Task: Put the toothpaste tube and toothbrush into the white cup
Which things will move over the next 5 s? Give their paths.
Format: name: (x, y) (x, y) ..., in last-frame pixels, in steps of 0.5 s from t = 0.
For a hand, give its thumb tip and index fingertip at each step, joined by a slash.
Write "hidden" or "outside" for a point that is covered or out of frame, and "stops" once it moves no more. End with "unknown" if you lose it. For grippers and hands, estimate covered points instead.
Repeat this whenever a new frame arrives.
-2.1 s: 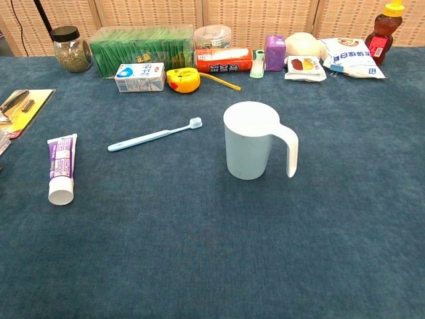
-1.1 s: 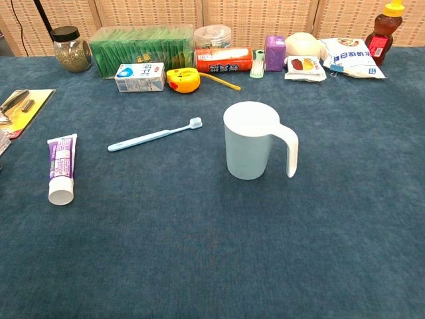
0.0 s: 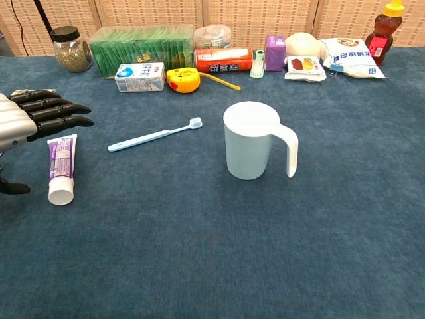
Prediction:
purple toothpaste tube: (62, 169) (62, 169) (60, 168) (63, 146) (69, 99) (108, 54) (185, 41) (224, 50) (242, 75) (240, 104) (237, 118)
five-fingered robot hand: (29, 190)/(93, 123) (45, 199)/(112, 140) (46, 196)/(71, 177) (48, 173)/(70, 149) (66, 119)/(73, 88) (102, 66)/(105, 35) (165, 24)/(168, 0) (220, 37)/(222, 5) (247, 67)/(248, 33) (247, 95)/(248, 66) (242, 102)/(260, 38)

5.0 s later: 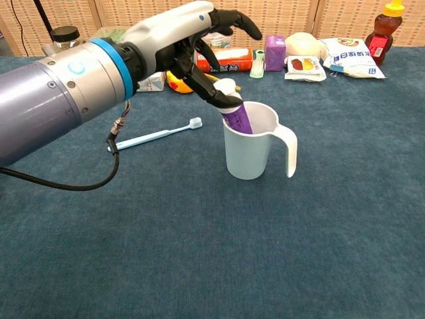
five-fingered robot hand: (242, 102)/(260, 38) (160, 76)/(176, 24) (117, 128)/(140, 74) (118, 147)/(141, 103) (128, 154)/(146, 118) (133, 154)/(148, 119) (128, 146)/(141, 113) (130, 143)/(145, 110) (141, 145)/(156, 115) (149, 146)/(161, 124) (155, 144)/(162, 129)

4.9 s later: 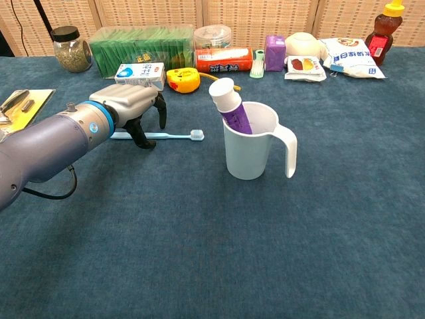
light blue toothbrush: (157, 136) (157, 136) (155, 127) (157, 87) (168, 30) (204, 11) (264, 20) (309, 37) (316, 57) (320, 59) (324, 49)
five-fingered robot hand: (155, 144)/(163, 128) (155, 142)/(158, 133) (153, 133)/(155, 124) (153, 96)/(154, 85) (167, 36)/(165, 28) (209, 8)/(204, 1) (271, 18)/(266, 5) (314, 41)/(310, 29) (315, 68)/(312, 57) (318, 71)/(315, 60) (325, 58)/(322, 48)

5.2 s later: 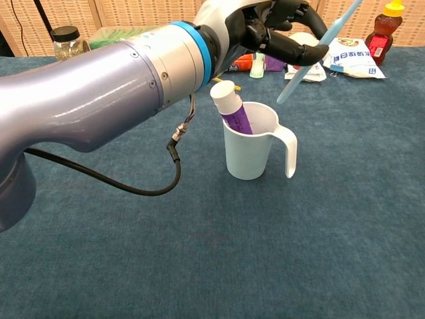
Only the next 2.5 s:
light blue toothbrush: (325, 42) (315, 58) (279, 104) (258, 130) stops
five-fingered robot hand: (328, 49)/(325, 39) (315, 67)/(313, 56) (310, 67)/(311, 46) (287, 25)/(288, 8) (126, 35)/(127, 0) outside

